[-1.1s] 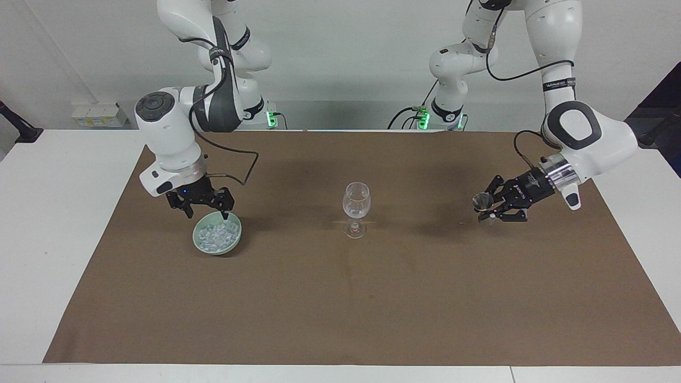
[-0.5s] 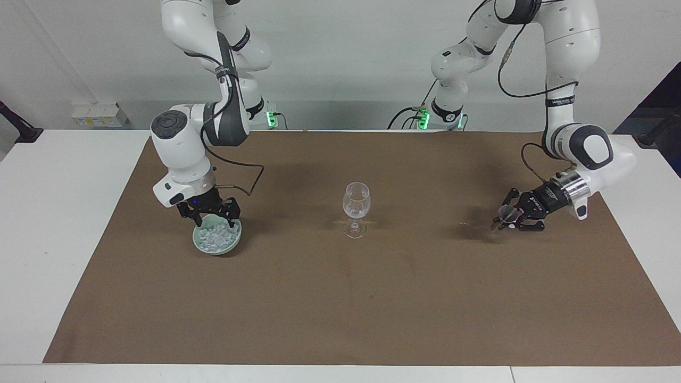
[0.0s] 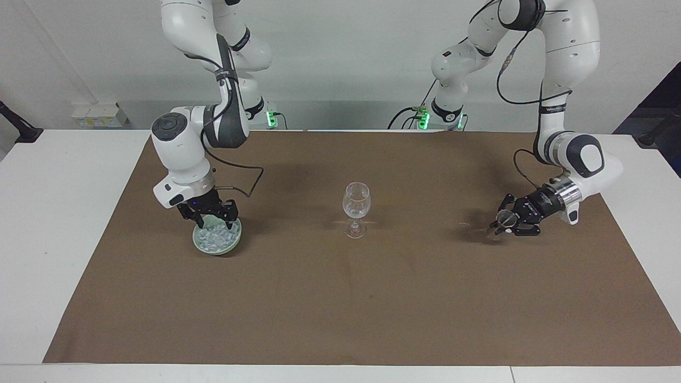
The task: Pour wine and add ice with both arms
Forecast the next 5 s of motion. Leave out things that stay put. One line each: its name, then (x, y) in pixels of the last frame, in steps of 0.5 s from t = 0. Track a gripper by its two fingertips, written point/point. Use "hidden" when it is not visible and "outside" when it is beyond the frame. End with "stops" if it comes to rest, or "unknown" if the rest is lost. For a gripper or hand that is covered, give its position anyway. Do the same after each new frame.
clear ice cube: (219, 232) (219, 232) (219, 232) (216, 232) (209, 223) (192, 185) (198, 166) (249, 161) (316, 176) (353, 186) (359, 184)
left gripper: (200, 228)/(230, 229) (205, 233)/(230, 234) (214, 235)/(224, 236) (211, 236)/(222, 237) (204, 226)/(215, 227) (187, 189)/(198, 190) (193, 169)/(204, 170) (244, 166)/(255, 167) (310, 180)/(321, 180) (347, 190)/(358, 191) (354, 189)/(365, 189)
right gripper: (492, 222)/(497, 233) (481, 221)/(486, 232) (478, 220)/(483, 231) (477, 220)/(483, 231) (477, 219)/(482, 230) (472, 214)/(488, 235) (479, 204)/(497, 229) (504, 192)/(516, 216) (541, 176)/(548, 199) (555, 148)/(551, 164) (533, 148)/(560, 143)

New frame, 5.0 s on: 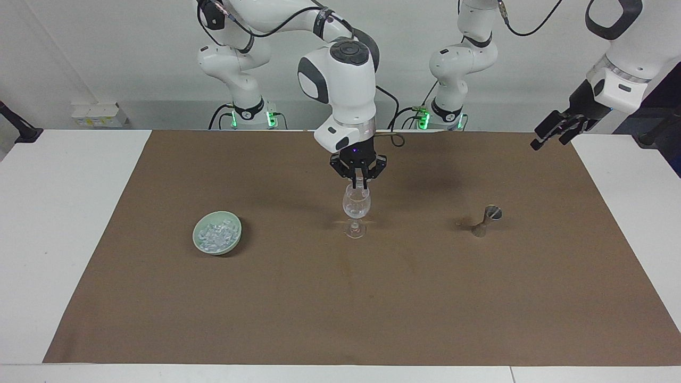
clear ice cube: (360, 184) (358, 187) (358, 188) (359, 188) (358, 200) (357, 209) stops
left gripper: (354, 188)/(365, 188) (352, 192)/(363, 192) (353, 192)/(364, 192) (353, 193)/(364, 193) (349, 192)/(366, 193) (347, 191)/(368, 193) (288, 168)/(319, 175) (220, 134)/(257, 146) (196, 122)/(235, 134) (169, 116)/(210, 128) (168, 118)/(210, 129)
right gripper: (534, 148)/(561, 143) (515, 144)/(554, 146) (507, 141)/(548, 144) (506, 143)/(546, 146) (509, 140)/(549, 142) (511, 136)/(551, 138) (515, 134)/(554, 136) (520, 129)/(559, 131) stops

